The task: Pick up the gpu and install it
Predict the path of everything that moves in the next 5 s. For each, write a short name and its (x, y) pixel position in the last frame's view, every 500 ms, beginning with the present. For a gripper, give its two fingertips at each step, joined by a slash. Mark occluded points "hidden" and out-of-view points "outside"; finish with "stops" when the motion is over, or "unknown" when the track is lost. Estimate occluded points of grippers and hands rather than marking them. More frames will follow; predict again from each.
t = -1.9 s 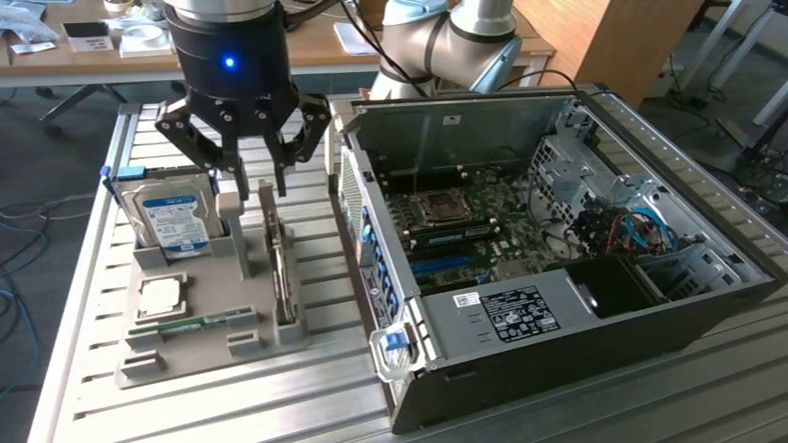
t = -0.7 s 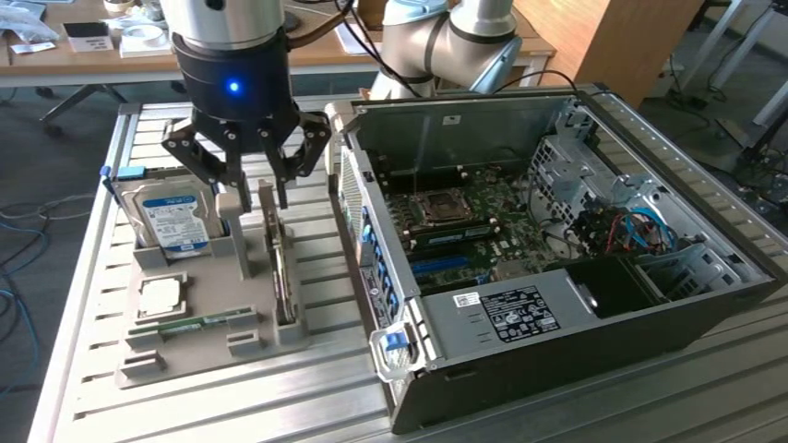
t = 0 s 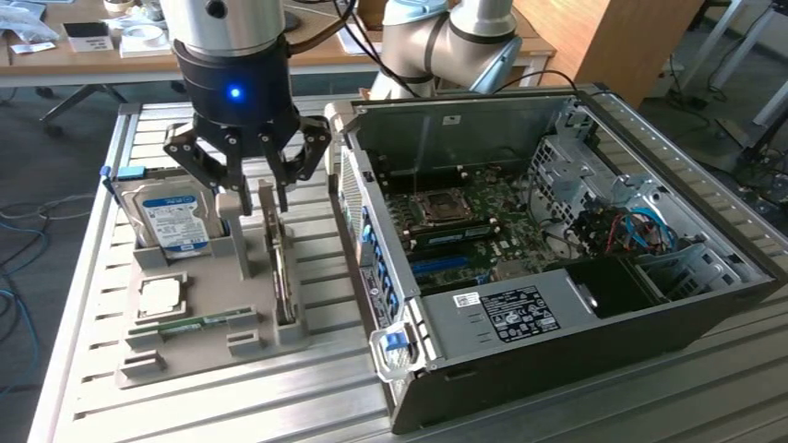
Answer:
gripper: (282, 207)/(250, 210) (282, 207)/(250, 210) (283, 211)/(251, 214) (284, 217)/(252, 220) (284, 223)/(253, 226) (285, 229)/(254, 232) (285, 233)/(255, 237) (285, 234)/(256, 238) (286, 237)/(256, 240) stops

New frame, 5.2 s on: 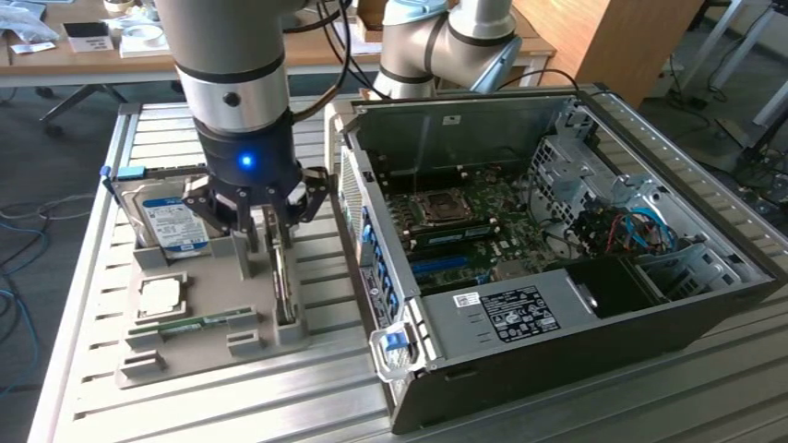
gripper: (287, 243)/(257, 247) (287, 248)/(258, 251) (288, 252)/(259, 256) (288, 253)/(259, 256) (288, 256)/(260, 259) (289, 260)/(261, 264) (291, 261)/(263, 264) stops

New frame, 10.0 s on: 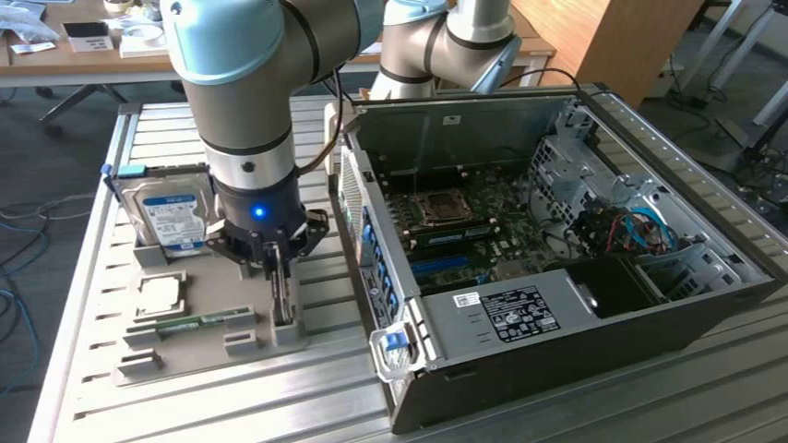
graphics card: (278, 274) (278, 274) (278, 274) (278, 273) (278, 271) (277, 268) (277, 265) (276, 263) (275, 259) (275, 255) (274, 251)
gripper: (286, 273)/(272, 274) (286, 272)/(272, 274) (286, 272)/(272, 274) (285, 271)/(272, 273) (285, 268)/(271, 270) (284, 263)/(270, 265) (284, 261)/(270, 263) (283, 258)/(269, 260) (283, 253)/(268, 255) (282, 248)/(267, 250) (281, 243)/(266, 244)

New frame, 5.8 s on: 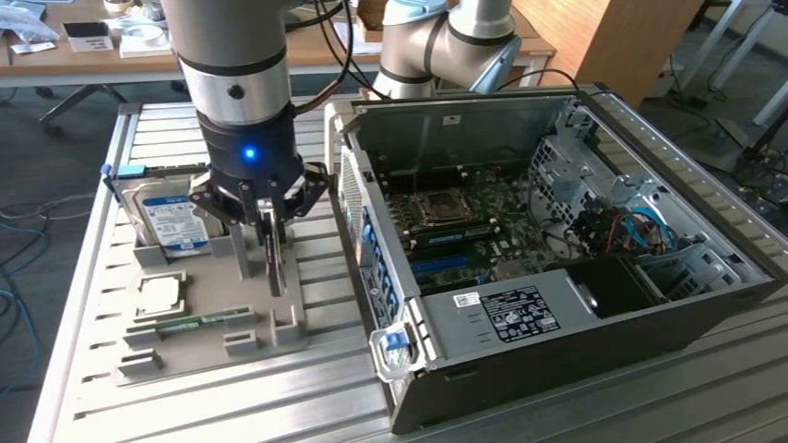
graphics card: (272, 245) (272, 245) (272, 244) (272, 241) (272, 239) (271, 236) (271, 234) stops
gripper: (281, 238)/(265, 240) (281, 238)/(265, 240) (281, 237)/(265, 239) (280, 234)/(265, 236) (280, 232)/(264, 234) (279, 229)/(264, 231) (279, 226)/(263, 228) stops

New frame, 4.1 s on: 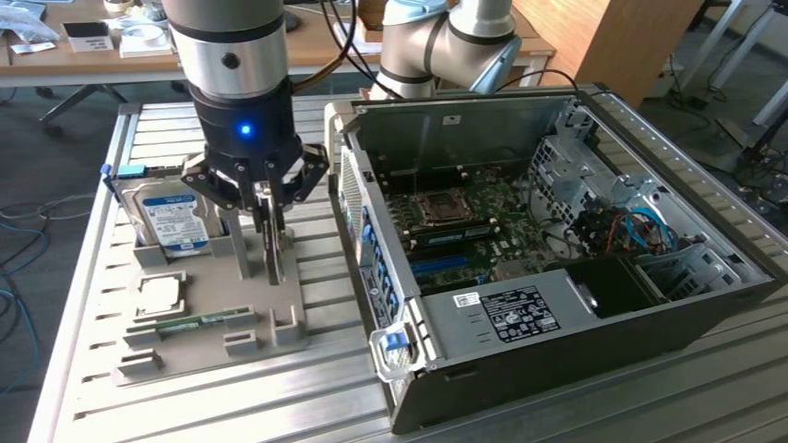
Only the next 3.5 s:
graphics card: (271, 231) (271, 231) (270, 229) (270, 224) (269, 220) (268, 215) (267, 208) (266, 202)
gripper: (279, 225)/(263, 227) (279, 224)/(263, 225) (278, 222)/(262, 223) (278, 218)/(262, 220) (277, 213)/(261, 215) (276, 207)/(259, 209) (275, 200)/(258, 202) (274, 193)/(257, 195)

